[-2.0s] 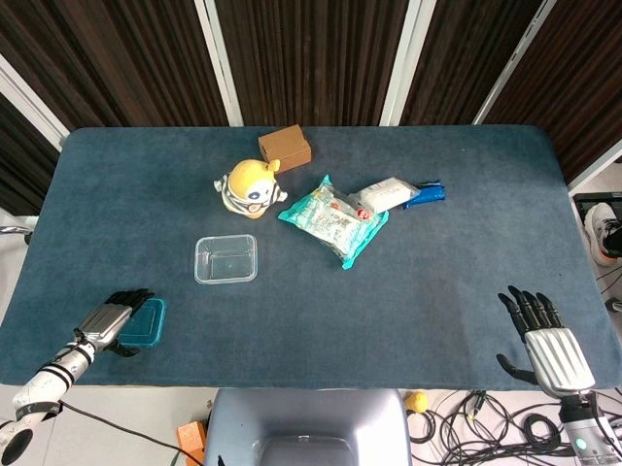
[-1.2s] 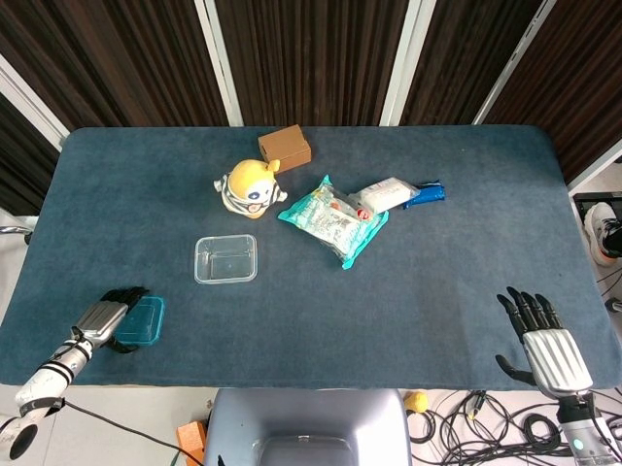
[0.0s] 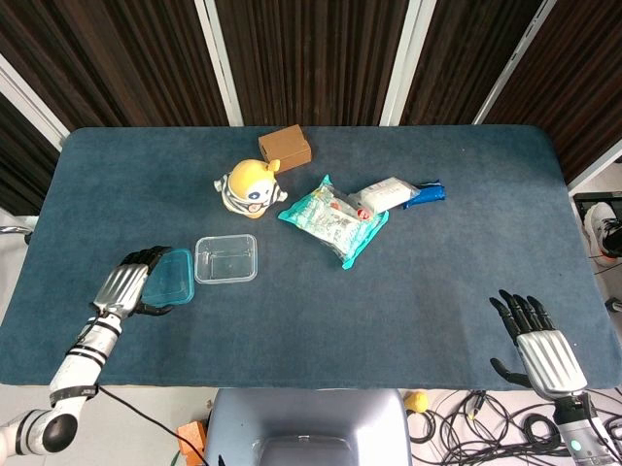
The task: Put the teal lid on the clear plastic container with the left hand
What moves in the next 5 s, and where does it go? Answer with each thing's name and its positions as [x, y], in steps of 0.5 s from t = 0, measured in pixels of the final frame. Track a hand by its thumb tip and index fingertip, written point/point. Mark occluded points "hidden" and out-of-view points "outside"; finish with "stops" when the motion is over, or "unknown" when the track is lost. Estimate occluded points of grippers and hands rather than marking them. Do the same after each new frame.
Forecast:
teal lid: [161, 278] [222, 258] [243, 249] [228, 255] [228, 258] [224, 257] stops
left robot hand: [173, 307]/[171, 248] [233, 286]/[230, 230] [256, 276]/[250, 221] [238, 281]/[236, 227] [236, 284]/[238, 230] [230, 284]/[233, 230] [230, 284]/[235, 228] [227, 282]/[236, 228] [225, 281]/[236, 230] [223, 285]/[239, 236] [233, 295]/[252, 248]
right robot hand: [491, 359]/[490, 298] [494, 358]/[493, 297] [504, 357]/[505, 295] [505, 357]/[506, 295] [504, 357]/[505, 295] stops

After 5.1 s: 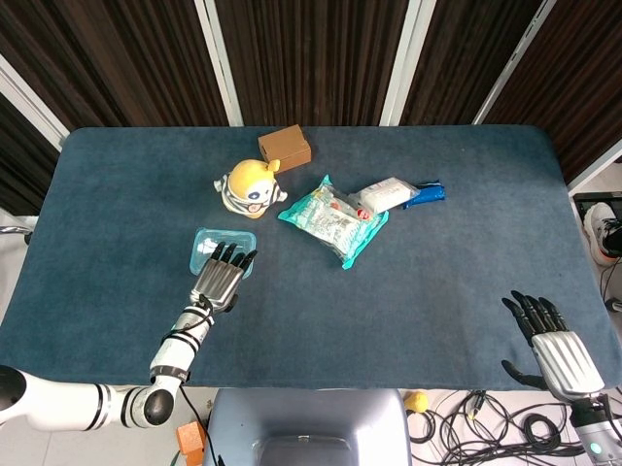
left robot hand: [235, 297]/[256, 250] [235, 300]/[254, 254] [238, 287]/[256, 244] [233, 269]/[248, 227] [219, 268]/[233, 222] [209, 270]/[223, 223] [210, 272]/[223, 225] [209, 277]/[223, 230] [196, 289]/[212, 242] stops

